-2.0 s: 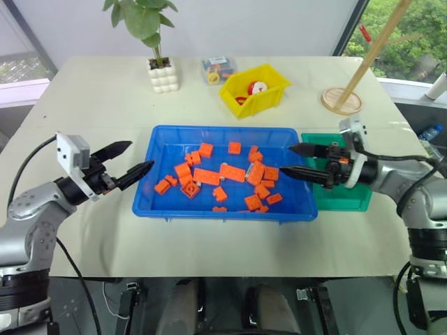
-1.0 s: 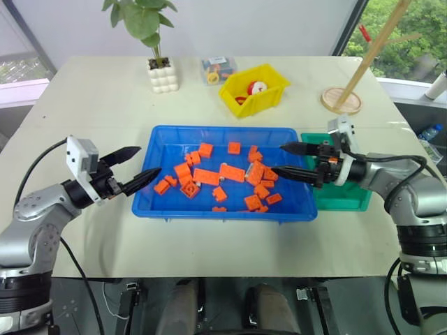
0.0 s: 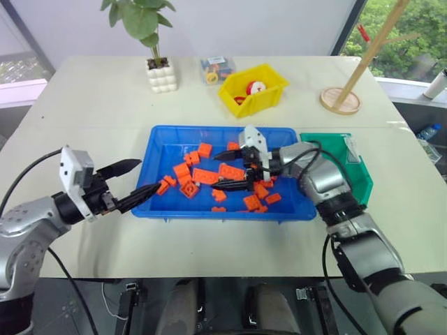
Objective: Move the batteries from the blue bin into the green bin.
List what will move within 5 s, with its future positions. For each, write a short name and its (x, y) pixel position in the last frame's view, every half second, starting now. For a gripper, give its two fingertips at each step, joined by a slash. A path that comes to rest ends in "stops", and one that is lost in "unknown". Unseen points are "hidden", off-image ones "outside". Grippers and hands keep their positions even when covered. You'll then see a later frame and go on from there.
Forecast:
grey battery: (198, 179) (197, 179) (197, 179) (198, 178) (194, 177) (193, 175) (192, 174) (192, 174) (192, 174) (192, 174) (194, 144)
long orange brick: (205, 177) (205, 177) (204, 174) (205, 146) (238, 145) (237, 144) stops
left gripper: (142, 161)/(161, 184) (140, 161)/(160, 184) (139, 160)/(160, 182) (138, 160)/(160, 181) (142, 157)/(163, 179) (139, 157)/(160, 180) (137, 157)/(158, 180) (136, 169)/(155, 195) (136, 173)/(155, 199) (136, 172)/(156, 198) (140, 170)/(159, 197)
right gripper: (213, 157)/(210, 186) (205, 163)/(203, 188) (204, 167)/(203, 181) (206, 137)/(203, 154) (240, 134)/(233, 160) (217, 144)/(211, 172) (193, 154)/(190, 184) (191, 159)/(188, 189) (189, 162)/(187, 189) (191, 164)/(189, 184) (193, 134)/(191, 156)

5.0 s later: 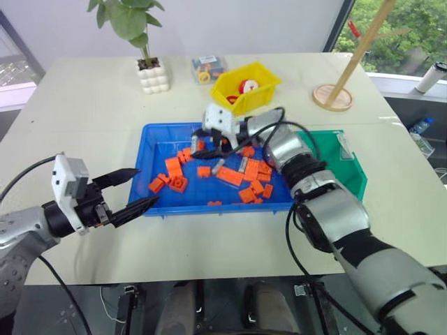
grey battery: (194, 144) (276, 117) (322, 136) (323, 172) (318, 174) hidden hidden hidden hidden hidden (319, 174)
grey battery: (218, 166) (221, 166) (223, 166) (223, 166) (223, 166) (223, 166) (222, 165) (222, 164) (221, 163) (264, 149) (317, 131)
left gripper: (140, 170)/(159, 197) (167, 164)/(182, 191) (180, 140)/(193, 165) (186, 143)/(196, 168) (178, 149)/(189, 176) (169, 156)/(181, 181) (166, 156)/(180, 181) (164, 156)/(180, 181) (163, 156)/(180, 181) (180, 147)/(193, 172) (202, 135)/(210, 162)
right gripper: (193, 134)/(191, 156) (275, 107)/(268, 128) (324, 126)/(309, 144) (348, 140)/(324, 162) (294, 107)/(273, 131) (228, 154)/(214, 175) (225, 155)/(213, 175) (224, 155)/(213, 172) (222, 156)/(213, 170) (265, 141)/(253, 155) (319, 124)/(303, 136)

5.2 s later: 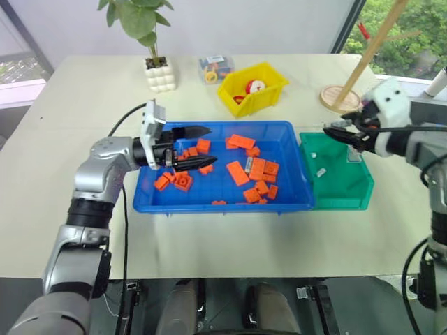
grey battery: (338, 124) (341, 160) (333, 175) (325, 178) (322, 179) hidden (318, 178) hidden hidden hidden hidden
long orange brick: (238, 173) (238, 173) (239, 173) (239, 173) (238, 173) (238, 173) (237, 173) (237, 172) (234, 169) (229, 167) (228, 167)
long orange brick: (257, 169) (258, 169) (258, 169) (258, 169) (258, 169) (257, 169) (257, 169) (257, 169) (258, 168) (262, 173) (278, 190)
left gripper: (211, 131)/(217, 158) (213, 132)/(218, 160) (199, 129)/(209, 155) (182, 133)/(198, 159) (176, 145)/(194, 169) (175, 146)/(193, 170) (174, 146)/(192, 170) (173, 147)/(191, 171) stops
right gripper: (341, 117)/(323, 129) (352, 136)/(329, 151) (331, 123)/(305, 138) (294, 119)/(271, 134) (267, 137)/(250, 156) (257, 145)/(242, 167) (255, 145)/(244, 171) (254, 147)/(248, 174) (250, 151)/(247, 177) (245, 155)/(242, 172) (252, 150)/(249, 166)

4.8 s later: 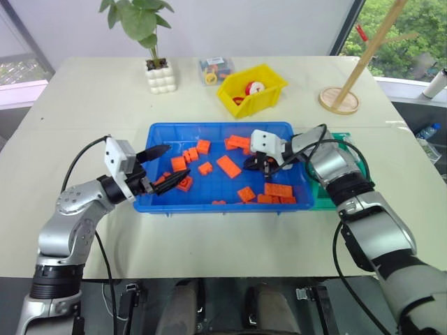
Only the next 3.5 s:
grey battery: hidden (316, 177) (317, 177) (318, 178) hidden hidden hidden (326, 177)
grey battery: hidden (263, 161) (264, 162) (264, 162) (261, 165) (269, 157) (319, 124) (344, 174)
long orange brick: (241, 142) (239, 142) (240, 142) (241, 142) (244, 142) (247, 142) stops
long orange brick: (228, 167) (227, 166) (228, 166) (228, 166) (232, 166) (235, 166) stops
long orange brick: (278, 190) (277, 189) (278, 190) (278, 190) (281, 190) (285, 190) stops
left gripper: (170, 147)/(191, 170) (171, 147)/(191, 170) (171, 146)/(191, 169) (176, 143)/(196, 165) (185, 155)/(199, 183) (191, 151)/(204, 182) (208, 133)/(219, 161) (223, 133)/(228, 161)
right gripper: (246, 161)/(243, 167) (261, 133)/(257, 163) (264, 143)/(254, 168) (270, 154)/(253, 172) (264, 162)/(253, 173) (270, 154)/(264, 160) (322, 117)/(311, 126) (362, 144)/(333, 162)

